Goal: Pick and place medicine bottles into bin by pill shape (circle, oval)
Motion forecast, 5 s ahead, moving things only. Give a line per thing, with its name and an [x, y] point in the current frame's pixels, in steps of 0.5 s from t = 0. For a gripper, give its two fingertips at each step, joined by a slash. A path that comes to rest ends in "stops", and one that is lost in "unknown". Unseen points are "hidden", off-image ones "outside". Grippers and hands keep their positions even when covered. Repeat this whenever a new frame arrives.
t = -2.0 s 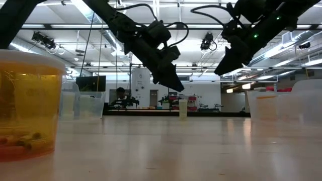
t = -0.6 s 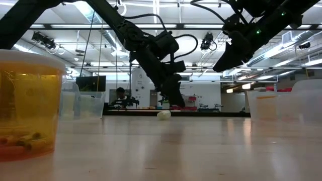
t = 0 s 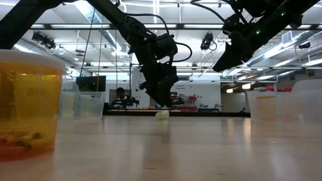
small clear pill bottle: [162, 115] [164, 115] [153, 115] [144, 115] [144, 115] [144, 115] [147, 113] [152, 108] [167, 87] [185, 60] [202, 34]
robot's left gripper: [164, 106]/[169, 107] [160, 108]/[168, 108] [154, 113]/[163, 113] [153, 111]/[157, 113] [150, 108]/[149, 112] [147, 112]/[145, 116] [145, 114]/[144, 115] [150, 111]/[149, 112] [175, 77]/[175, 77] [195, 41]/[196, 40] [200, 34]/[201, 32]
robot's right gripper: [213, 69]/[216, 71] [212, 68]/[215, 69] [212, 67]/[214, 69] [211, 66]/[212, 67] [211, 66]/[211, 68] [210, 65]/[211, 67] [210, 65]/[211, 67] [210, 65]/[211, 67] [212, 52]/[213, 54] [210, 42]/[211, 46] [209, 31]/[208, 36]

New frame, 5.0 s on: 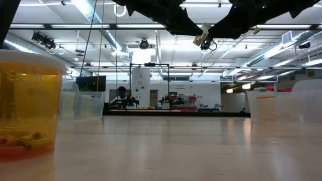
small clear pill bottle: [202, 34] [203, 33] [205, 31] [205, 31] [204, 35] [203, 39] [203, 42] [204, 44] [204, 47] [203, 48] [200, 50]
robot's left gripper: [200, 34]/[201, 32] [202, 31]/[203, 29] [204, 26]/[205, 24] [203, 28]/[205, 26] [195, 43]/[197, 40] [205, 52]/[207, 50] [206, 51]/[208, 49] [207, 54]/[209, 52] [209, 56]/[211, 54] [207, 57]/[210, 54] [206, 58]/[208, 56]
robot's right gripper: [209, 31]/[208, 36] [206, 25]/[206, 29] [205, 20]/[205, 24] [205, 21]/[205, 24] [206, 22]/[205, 25] [201, 29]/[200, 32] [203, 34]/[202, 37] [204, 27]/[203, 32] [209, 29]/[208, 34] [211, 32]/[209, 37] [200, 39]/[198, 46]

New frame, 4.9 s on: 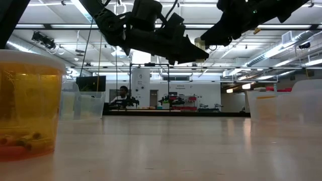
small clear pill bottle: [200, 50] [200, 51] [201, 51] [203, 54] [205, 71] [197, 91] [195, 106] [196, 110] stops
robot's left gripper: [206, 57]/[208, 56] [206, 57]/[208, 55] [204, 63]/[206, 61] [195, 68]/[198, 66] [190, 74]/[193, 73] [182, 76]/[184, 74] [179, 81]/[180, 80] [179, 81]/[181, 80] [181, 76]/[183, 72] [184, 72]/[186, 67] [189, 74]/[191, 69]
robot's right gripper: [202, 38]/[200, 44] [194, 43]/[194, 47] [199, 41]/[198, 44] [201, 43]/[200, 46] [204, 62]/[202, 66] [194, 83]/[194, 85] [189, 101]/[188, 102] [191, 101]/[190, 103] [209, 89]/[206, 92] [223, 97]/[219, 98] [233, 77]/[229, 79]

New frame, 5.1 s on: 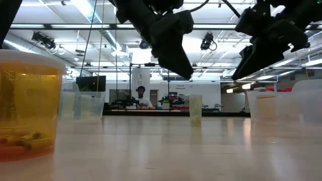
small clear pill bottle: [196, 110] [196, 110] [196, 110] [196, 110] [196, 110] [191, 98] [169, 92] [142, 87] [115, 82] [102, 88] [90, 94]
robot's left gripper: [189, 77]/[191, 72] [199, 83]/[201, 79] [202, 92]/[205, 91] [198, 97]/[199, 97] [197, 98]/[198, 98] [193, 91]/[194, 90] [176, 77]/[176, 75] [150, 89]/[149, 87] [121, 73]/[119, 71] [100, 65]/[100, 63] [85, 78]/[87, 78]
robot's right gripper: [237, 78]/[232, 79] [244, 65]/[239, 69] [245, 63]/[240, 68] [244, 63]/[240, 68] [244, 63]/[240, 68] [244, 64]/[240, 68] [244, 64]/[240, 68] [244, 64]/[240, 68] [243, 63]/[240, 68] [242, 61]/[238, 66] [242, 61]/[238, 66]

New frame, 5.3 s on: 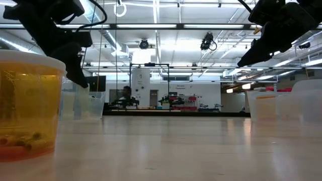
small clear pill bottle: [82, 98] [81, 106] stops
robot's left gripper: [85, 86]/[87, 86] [82, 96]/[84, 97] [83, 95]/[84, 96] [90, 78]/[91, 79] [114, 39]/[109, 35] [110, 32]/[107, 29] [91, 28]/[85, 23] [65, 48]/[44, 39] [43, 73]/[1, 58] [33, 105]/outside [43, 122]/outside
robot's right gripper: [242, 61]/[238, 66] [242, 61]/[238, 66] [242, 61]/[238, 66] [242, 61]/[238, 65] [236, 46]/[231, 50] [240, 26]/[235, 31] [237, 22]/[232, 28] stops

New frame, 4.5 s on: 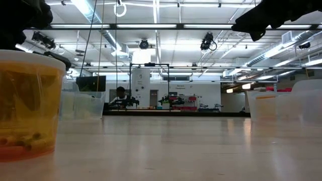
orange pill bottle with white cap: [21, 105] [21, 105] [21, 105] [21, 105] [21, 105] [50, 106] [115, 107] [156, 105] [178, 93] [193, 77] [198, 68]
robot's left gripper: [33, 105]/outside [43, 122]/outside [55, 120]/outside [64, 110]/outside [73, 130]/outside [77, 132]/[27, 140] [130, 126]/[112, 130] [162, 119]/[158, 123] [180, 106]/[182, 107] [194, 88]/[198, 89] [201, 75]/[206, 75]
robot's right gripper: [236, 23]/[232, 29] [236, 23]/[232, 29] [236, 23]/[232, 29] [236, 23]/[232, 29] [236, 22]/[232, 29] [236, 22]/[232, 29] [232, 34]/[229, 39] [227, 47]/[223, 53] [221, 55]/[216, 61] [213, 48]/[208, 57] [205, 32]/[200, 41]

